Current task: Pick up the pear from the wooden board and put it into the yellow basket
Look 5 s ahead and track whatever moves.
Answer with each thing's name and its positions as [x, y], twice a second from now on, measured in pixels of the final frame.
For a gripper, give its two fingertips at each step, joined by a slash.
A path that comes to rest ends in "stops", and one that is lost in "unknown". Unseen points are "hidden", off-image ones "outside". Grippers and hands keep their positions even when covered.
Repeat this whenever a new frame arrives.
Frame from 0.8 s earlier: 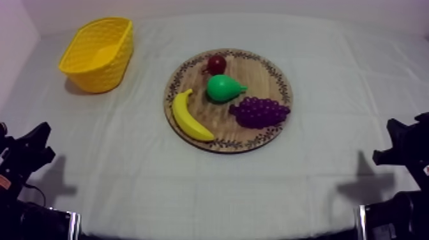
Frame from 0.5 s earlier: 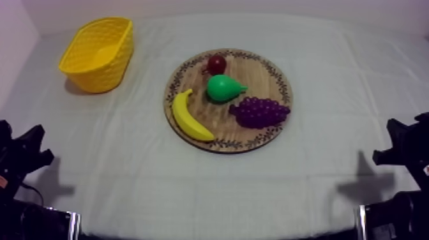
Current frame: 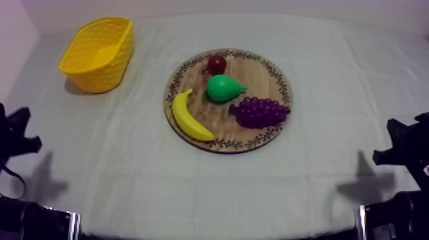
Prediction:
green pear: [225, 88] [225, 88] [225, 88] [225, 88] [225, 88] [224, 88] [224, 88] [222, 82] [195, 32] hidden [88, 25]
robot's left gripper: [29, 116]/[29, 116] [26, 23]/[26, 23] outside [211, 69]/[211, 69] [195, 65]/[216, 106] [203, 69]/[223, 109] [210, 70]/[233, 101] [209, 80]/[227, 100] [185, 36]/[208, 56] outside [76, 23]/[99, 28]

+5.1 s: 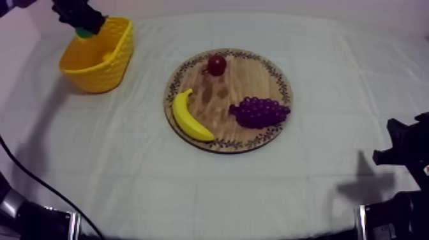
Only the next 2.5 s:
green pear: [88, 25] [103, 51] [111, 62] stops
robot's left gripper: [80, 32]/[102, 37] [91, 52]/[114, 57] [101, 45]/[108, 46] [82, 25]/[83, 25] [33, 69]/[34, 69] [40, 131]/[40, 131]

